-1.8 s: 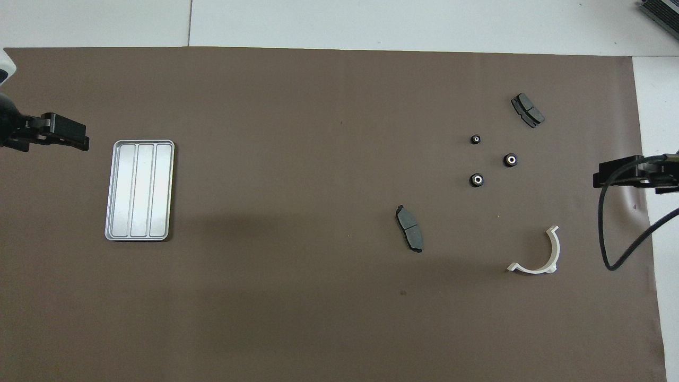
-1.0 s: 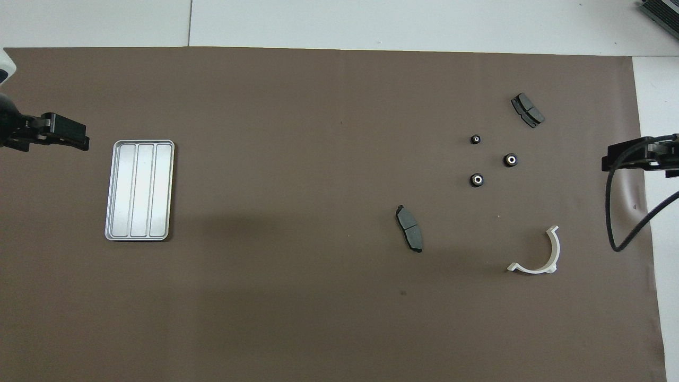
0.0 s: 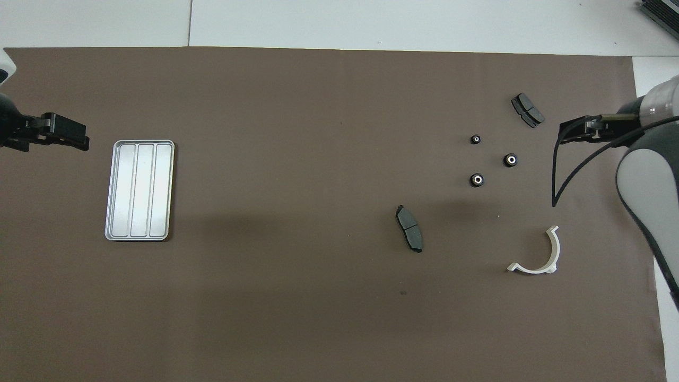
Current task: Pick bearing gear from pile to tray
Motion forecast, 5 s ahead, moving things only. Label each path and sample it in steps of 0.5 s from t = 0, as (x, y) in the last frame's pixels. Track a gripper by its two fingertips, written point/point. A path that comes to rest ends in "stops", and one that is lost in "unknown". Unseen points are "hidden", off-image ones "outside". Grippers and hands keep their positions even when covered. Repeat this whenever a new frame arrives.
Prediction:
robot's left gripper: (81, 142)/(24, 143) (81, 142)/(24, 143) (81, 142)/(24, 143) (81, 142)/(24, 143) (81, 142)/(24, 143) (81, 142)/(24, 143) (81, 142)/(24, 143) (81, 142)/(24, 143) (81, 142)/(24, 143) (94, 145)/(37, 145) (210, 147)/(158, 152)
robot's right gripper: (614, 140)/(563, 138) (568, 130)/(525, 130) (539, 146)/(501, 146) (532, 155)/(498, 156) (528, 157)/(499, 158) (522, 159)/(503, 159) (523, 153)/(510, 153) (496, 151)/(482, 153) (417, 157)/(403, 158) (369, 158)/(355, 158) (353, 164)/(339, 164)

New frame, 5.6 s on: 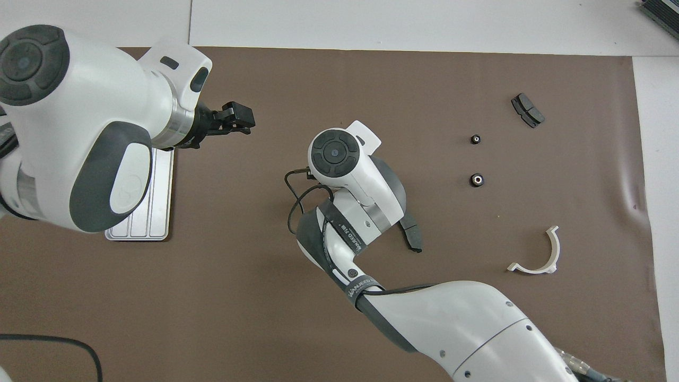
black bearing gear: hidden hidden (339, 176) (339, 176) hidden hidden hidden hidden hidden hidden (165, 164)
robot's left gripper: (244, 127)/(198, 140) (261, 105)/(216, 124) (327, 116)/(288, 133) (359, 139)/(321, 150) (361, 162)/(325, 169) (359, 166)/(324, 173) (356, 172)/(327, 177) (348, 173)/(335, 175) (326, 159)/(312, 161) (220, 129)/(205, 130) (172, 161)/(159, 160)
robot's right gripper: (349, 174)/(335, 174) (359, 171)/(323, 171) (426, 164)/(386, 160) (480, 158)/(441, 159) (498, 168)/(461, 172) (495, 177)/(459, 181) (483, 179)/(466, 181) (481, 176)/(467, 177) (447, 170)/(434, 172) (396, 179)/(382, 180) (356, 177)/(342, 177)

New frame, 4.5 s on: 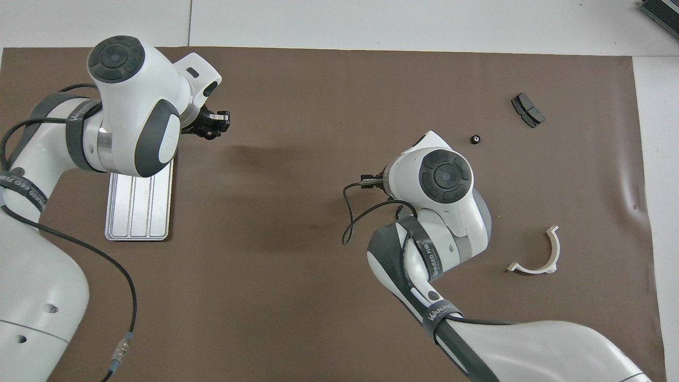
black bearing gear: hidden (165, 164) (157, 172) (154, 173) hidden hidden (154, 173) stops
robot's left gripper: (218, 129)/(203, 130) (172, 162)/(158, 160) (162, 171)/(148, 169) (168, 163)/(140, 162) (230, 143)/(193, 145) (316, 172)/(278, 175) (349, 182)/(311, 184) (355, 179)/(319, 180) (358, 190)/(326, 189) (353, 190)/(331, 189) (350, 189)/(336, 188)
robot's right gripper: (394, 179)/(380, 180) (356, 177)/(342, 177) (352, 188)/(338, 188) (369, 176)/(333, 176) (437, 135)/(399, 134) (498, 123)/(460, 126) (490, 134)/(455, 139) (491, 138)/(457, 142) (488, 137)/(465, 139) (481, 137)/(472, 137) (471, 134)/(462, 135)

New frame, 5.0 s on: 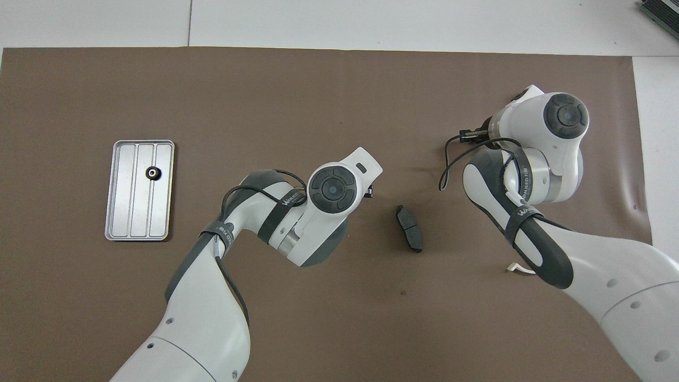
robot's left gripper: (350, 189)/(336, 189) (326, 169)/(312, 169) (215, 141)/(200, 140) (146, 181)/(131, 177) (137, 198)/(121, 192) (159, 190)/(121, 178) (263, 176)/(222, 174) (340, 174)/(301, 175) (361, 175)/(326, 175) (365, 182)/(333, 181) (364, 184)/(335, 183)
robot's right gripper: (469, 135)/(460, 135) (439, 143)/(429, 143) (403, 157)/(393, 157) (365, 180)/(356, 181) (359, 188)/(348, 189) (376, 179)/(342, 179) (444, 147)/(405, 139) (554, 141)/(510, 127) (631, 146)/(579, 133) (646, 167)/(590, 153) (648, 175)/(590, 164)

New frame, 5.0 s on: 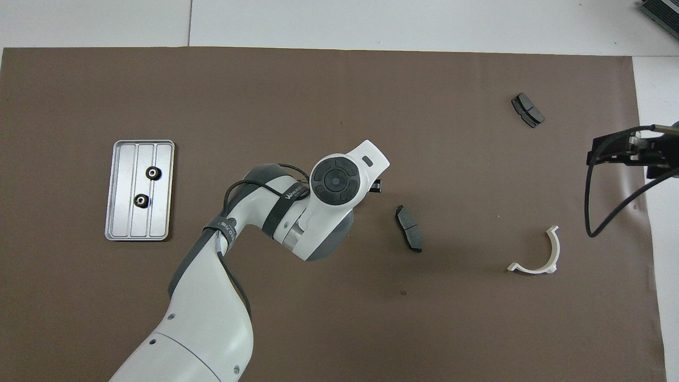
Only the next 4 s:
small black bearing gear: hidden hidden hidden hidden hidden hidden (163, 156) (122, 173) (127, 180)
robot's left gripper: (364, 184)/(335, 183) (360, 187)/(339, 186) (357, 189)/(341, 188) (354, 190)/(345, 189) (337, 173)/(328, 173) (243, 136)/(233, 135) (141, 156)/(132, 152) (124, 174)/(114, 168) (129, 168)/(95, 151)

